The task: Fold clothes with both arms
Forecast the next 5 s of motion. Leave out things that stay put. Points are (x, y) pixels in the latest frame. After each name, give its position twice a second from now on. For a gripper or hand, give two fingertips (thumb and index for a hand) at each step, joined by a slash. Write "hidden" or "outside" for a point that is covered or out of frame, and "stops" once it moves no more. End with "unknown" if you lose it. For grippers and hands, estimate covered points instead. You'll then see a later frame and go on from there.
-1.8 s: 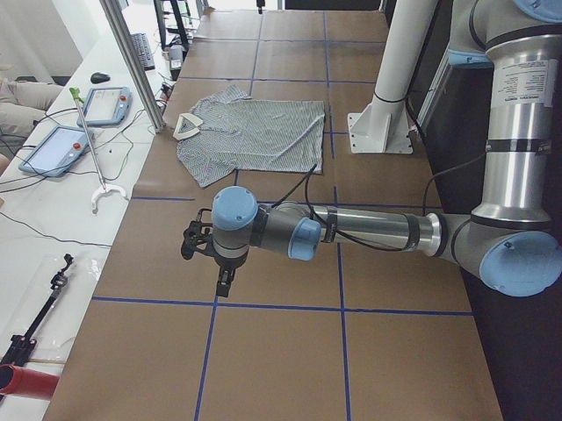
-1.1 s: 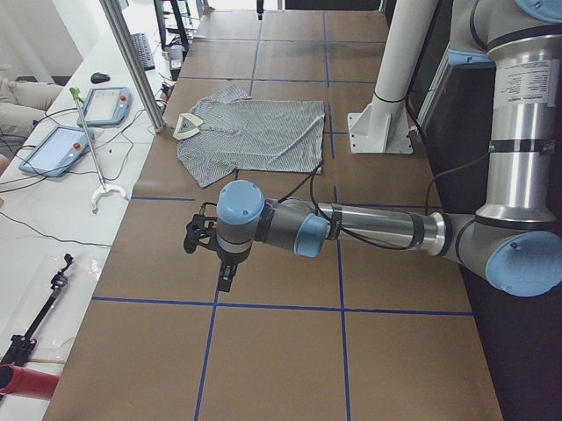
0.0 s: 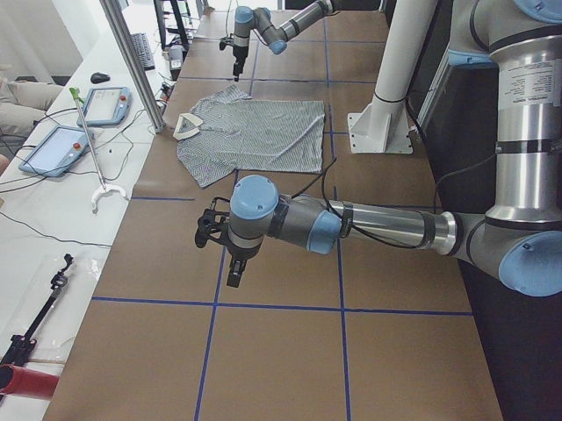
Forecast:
robot's left gripper: (234, 280)/(243, 250) (234, 280)/(243, 249) (233, 280)/(242, 249) (234, 279)/(243, 249) (234, 279)/(243, 249) (233, 278)/(242, 248) (233, 278)/(242, 247) (228, 270)/(239, 241) (219, 242)/(234, 216) (204, 208)/(211, 186) (200, 181)/(204, 162)
robot's right gripper: (237, 84)/(241, 76) (232, 88)/(236, 81) (233, 90)/(236, 84) (234, 90)/(236, 87) (233, 88)/(234, 88) (231, 100)/(231, 100) (228, 116)/(228, 116) (224, 117)/(231, 113) (228, 98)/(237, 94) (239, 65)/(247, 64) (249, 46)/(256, 45)

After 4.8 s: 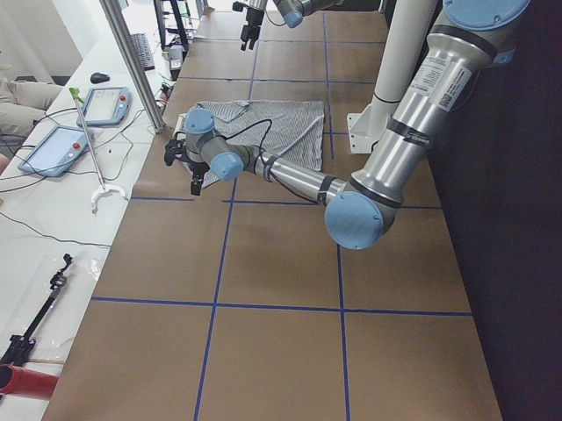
robot's left gripper: (198, 193)/(204, 172) (199, 178)/(203, 162) (197, 187)/(200, 176) (200, 189)/(202, 180) (201, 189)/(203, 181) (202, 190)/(204, 182) (203, 188)/(205, 183) (205, 178)/(205, 178) (211, 153)/(211, 153) (211, 146)/(211, 145) (210, 146)/(211, 145)

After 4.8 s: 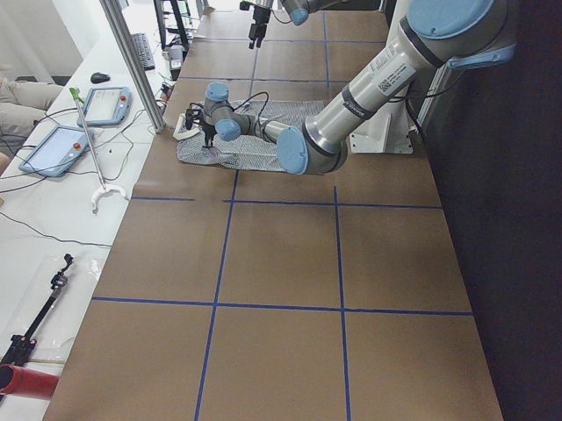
robot's left gripper: (208, 148)/(208, 147) (222, 140)/(223, 132) (250, 127)/(251, 112) (260, 130)/(261, 114) (258, 133)/(258, 116) (258, 135)/(258, 118) (257, 136)/(258, 120) (256, 139)/(256, 122) (263, 142)/(261, 124) (297, 166)/(292, 151) (313, 176)/(308, 162)
robot's right gripper: (252, 51)/(258, 50) (255, 54)/(262, 53) (283, 89)/(290, 87) (312, 108)/(320, 104) (320, 106)/(327, 100) (322, 108)/(329, 102) (321, 108)/(326, 103) stops

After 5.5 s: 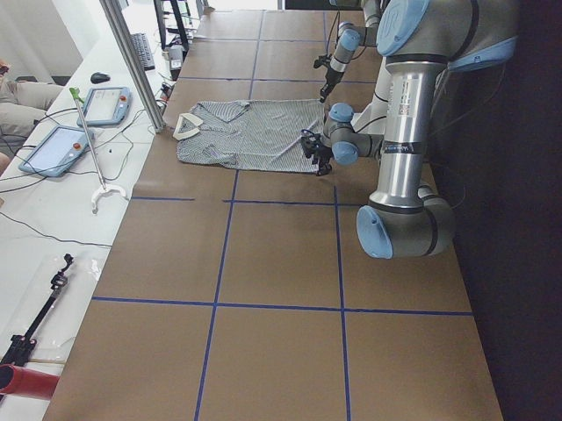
striped polo shirt: (252, 136) (256, 134) (260, 132) (262, 131) (260, 132) (258, 133) (252, 133) (245, 133) (240, 133) stops
human hand on the left: outside outside outside outside outside (8, 132)/(11, 136) (20, 125)/(24, 128) (33, 117)/(37, 120) (45, 111)/(49, 113) (43, 113)/(47, 115) (42, 114)/(46, 117)
human hand on the right: (4, 70)/(8, 67) (6, 84)/(8, 84) (7, 98)/(9, 102) (9, 108)/(10, 115) (14, 107)/(15, 113) (19, 105)/(21, 111) (33, 99)/(36, 102) (48, 91)/(52, 94) (62, 84)/(66, 85) (67, 76)/(71, 78) (70, 69)/(74, 73)
robot's left gripper: (318, 176)/(314, 165) (319, 173)/(318, 171) (321, 158)/(321, 158) (340, 142)/(340, 141) (343, 136)/(343, 136) (299, 135)/(299, 135) (244, 148)/(244, 148) (220, 156)/(220, 156) (216, 161)/(216, 160) (215, 160)/(214, 157) (214, 154)/(214, 148)
robot's right gripper: (322, 104)/(322, 104) (322, 104)/(323, 104) (325, 101)/(325, 101) (340, 96)/(340, 96) (339, 92)/(339, 92) (297, 89)/(297, 89) (253, 92)/(253, 92) (230, 93)/(230, 93) (223, 97)/(223, 97) (221, 98)/(222, 97) (227, 93)/(234, 88)

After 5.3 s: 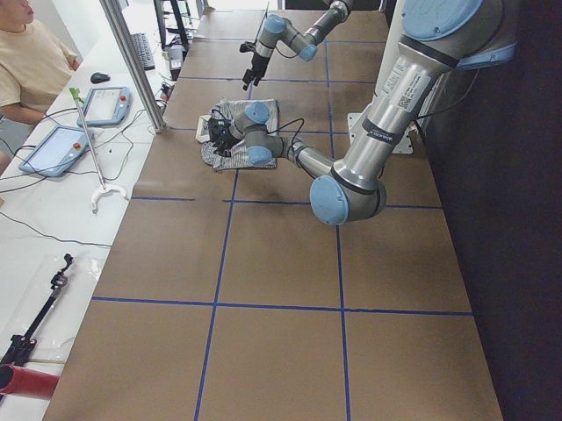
striped polo shirt: (240, 135) (240, 135) (243, 134) (252, 129) (262, 124) (273, 120) (288, 118) (302, 117) stops
human hand on the right: (72, 66)/(76, 69) outside outside outside outside outside outside (14, 7)/(9, 3) stops
robot's left gripper: (216, 154)/(215, 148) (216, 151)/(216, 145) (217, 151)/(216, 146) (217, 153)/(216, 147) (217, 155)/(217, 149) (217, 153)/(217, 147) (230, 132)/(230, 126) (254, 132)/(254, 123) (287, 144)/(282, 125) (304, 150)/(296, 136) (308, 157)/(302, 147)
robot's right gripper: (247, 92)/(257, 88) (267, 101)/(277, 98) (271, 105)/(279, 102) (274, 104)/(276, 103) (280, 97)/(280, 97) (324, 91)/(324, 91) (353, 91)/(354, 88) (332, 78)/(340, 72) (293, 70)/(303, 65) (273, 72)/(283, 67) (269, 75)/(278, 68)

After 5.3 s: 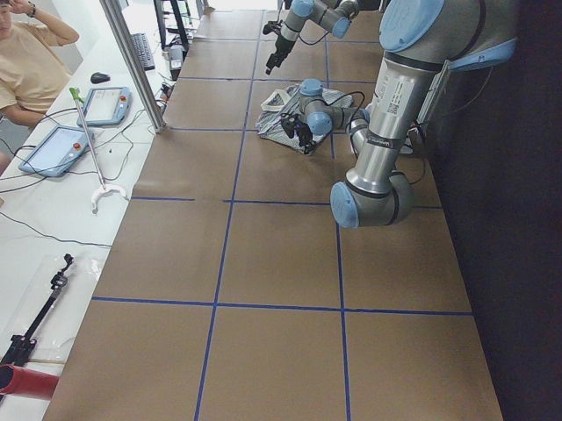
striped polo shirt: (303, 117) (303, 117) (304, 117) (295, 122) (284, 130) (273, 137) (263, 141) stops
human hand on the left: (40, 115)/(45, 118) (42, 108)/(48, 112) (44, 102)/(51, 106) (35, 77)/(39, 79) (22, 47)/(22, 44) (14, 26)/(11, 21) (20, 41)/(21, 37) (30, 78)/(33, 77) (40, 115)/(45, 118) stops
human hand on the right: (14, 11)/(9, 5) (34, 31)/(29, 29) (54, 51)/(50, 54) (62, 59)/(59, 63) (66, 64)/(64, 68) (69, 68)/(68, 72) (69, 68)/(68, 72) outside outside outside outside
robot's left gripper: (306, 154)/(302, 147) (309, 155)/(305, 148) (313, 156)/(309, 151) (305, 153)/(305, 152) (271, 153)/(271, 153) (217, 157)/(217, 156) (208, 162)/(209, 152) (217, 164)/(218, 154) stops
robot's right gripper: (268, 76)/(277, 69) (269, 77)/(278, 70) (268, 78)/(278, 71) (268, 79)/(277, 71) (267, 78)/(277, 71) (267, 78)/(276, 71) (266, 86)/(275, 79) (278, 105)/(287, 101) (291, 121)/(300, 116) (298, 125)/(306, 120) (301, 126)/(305, 123)

